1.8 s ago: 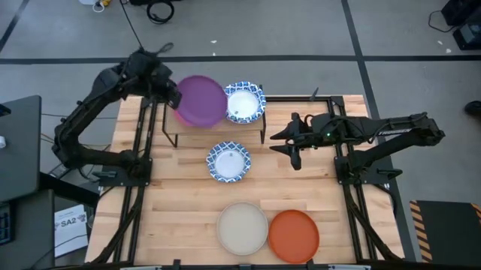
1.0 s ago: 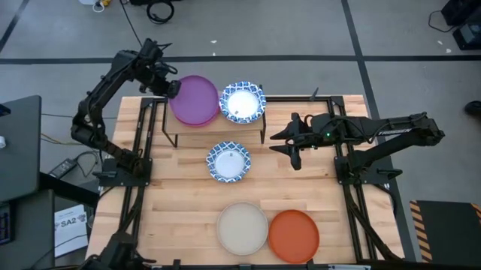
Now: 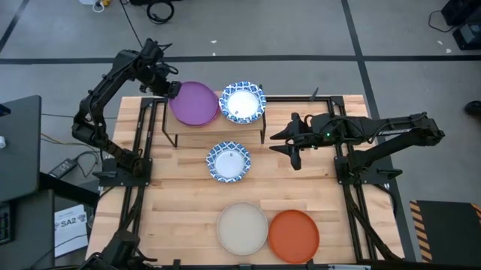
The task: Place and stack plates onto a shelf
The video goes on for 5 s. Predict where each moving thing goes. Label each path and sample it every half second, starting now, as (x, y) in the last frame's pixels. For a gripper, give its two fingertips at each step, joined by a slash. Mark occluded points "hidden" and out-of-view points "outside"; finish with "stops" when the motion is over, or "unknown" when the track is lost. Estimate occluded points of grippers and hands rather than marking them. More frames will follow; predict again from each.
robot's left gripper: (173, 98)/(175, 98) (166, 96)/(173, 97) (166, 95)/(174, 97) (170, 87)/(177, 89) (187, 97)/(192, 104) (213, 144)/(213, 153) (210, 163)/(208, 173) (215, 168)/(213, 177) (216, 172)/(213, 180) (215, 172)/(214, 178) (215, 174)/(214, 176)

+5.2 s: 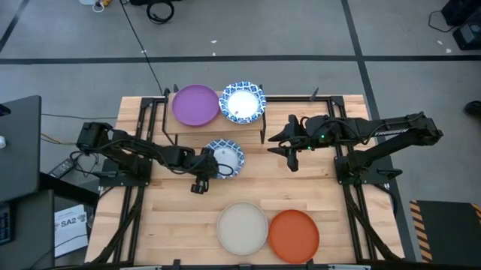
blue patterned paper plate: (223, 159) (227, 162) (231, 164) (238, 154) (235, 118) (238, 98) (243, 91) (243, 99) stops
robot's left gripper: (215, 175)/(214, 176) (214, 179)/(214, 179) (218, 181)/(218, 181) (223, 170)/(223, 170) (222, 137)/(222, 137) (225, 112)/(225, 112) (233, 108)/(233, 108) (235, 114)/(235, 114) (235, 113)/(235, 115) (235, 109)/(234, 118) (239, 107)/(238, 116)

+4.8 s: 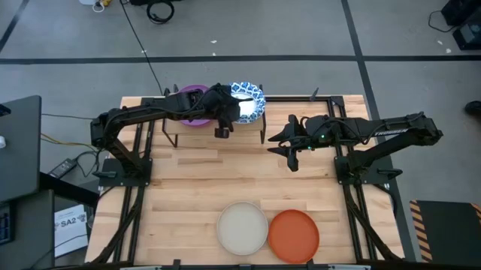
robot's left gripper: (238, 107)/(237, 117) (241, 111)/(240, 120) (240, 121)/(239, 131) (239, 142)/(238, 152) (240, 146)/(238, 156) (240, 146)/(238, 156) (240, 146)/(238, 156) (239, 146)/(238, 156) (239, 146)/(238, 156) (231, 144)/(230, 154) (203, 152)/(202, 162)
robot's right gripper: (268, 150)/(268, 141) (268, 150)/(269, 141) (269, 152)/(270, 143) (272, 171)/(272, 162) (277, 203)/(275, 194) (282, 216)/(279, 208) (284, 216)/(282, 208) (286, 215)/(284, 207) (288, 214)/(286, 209) (289, 213)/(289, 213) (292, 207)/(292, 207)

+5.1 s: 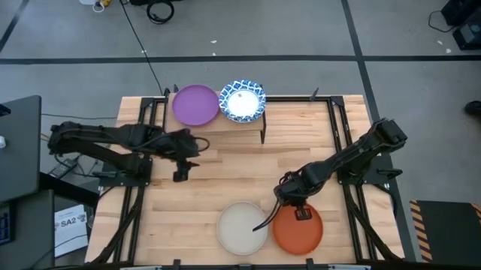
orange plate: (297, 228) (277, 200) (247, 165) (234, 157) (225, 156) (220, 153) (217, 152) (215, 153) (216, 154) (216, 151) (217, 145)
robot's left gripper: (200, 156)/(199, 165) (198, 165)/(198, 174) (208, 163)/(207, 172) (209, 147)/(211, 156) (207, 141)/(210, 150) (203, 133)/(207, 141) (204, 135)/(204, 136) (203, 134)/(203, 135) (203, 135)/(204, 135) (204, 137)/(205, 137) (205, 129)/(205, 130)
robot's right gripper: (293, 205)/(293, 204) (282, 177)/(282, 176) (263, 146)/(263, 145) (252, 141)/(253, 140) (243, 141)/(243, 141) (240, 141)/(241, 140) (238, 143)/(239, 142) (236, 148)/(237, 145) (234, 152)/(238, 146) (237, 157)/(240, 148) (253, 157)/(255, 149)

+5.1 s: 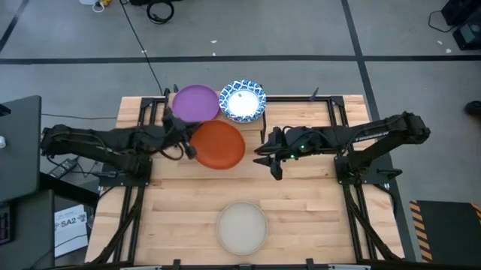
orange plate: (217, 144) (197, 113) (191, 94) (193, 95) (192, 97) (192, 98) (193, 101) (195, 104) stops
robot's left gripper: (203, 123)/(203, 124) (180, 91)/(180, 91) (172, 76)/(173, 76) (178, 79)/(178, 80) (177, 83)/(177, 84) (175, 84)/(175, 84) (176, 85)/(177, 86) (175, 85)/(179, 87) (175, 85)/(180, 87) (186, 92)/(191, 95) (201, 108)/(204, 112)

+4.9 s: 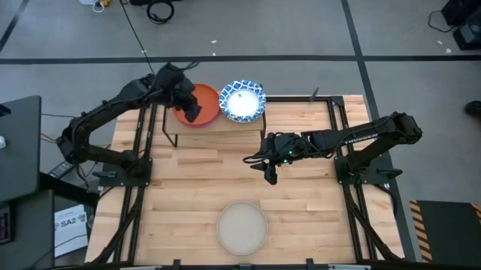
robot's left gripper: (198, 104)/(202, 108) (210, 129)/(212, 134) (212, 151)/(214, 157) (213, 172)/(215, 179) (227, 187)/(228, 194) (237, 194)/(238, 201) (237, 197)/(238, 203) (236, 198)/(238, 204) (237, 200)/(238, 203) stops
robot's right gripper: (251, 167)/(252, 158) (251, 167)/(252, 158) (251, 167)/(252, 158) (251, 167)/(252, 158) (251, 167)/(252, 158) (251, 167)/(252, 159) (251, 167)/(252, 158) (251, 167)/(253, 158) (251, 167)/(253, 158) (252, 166)/(254, 157) (266, 156)/(266, 147)

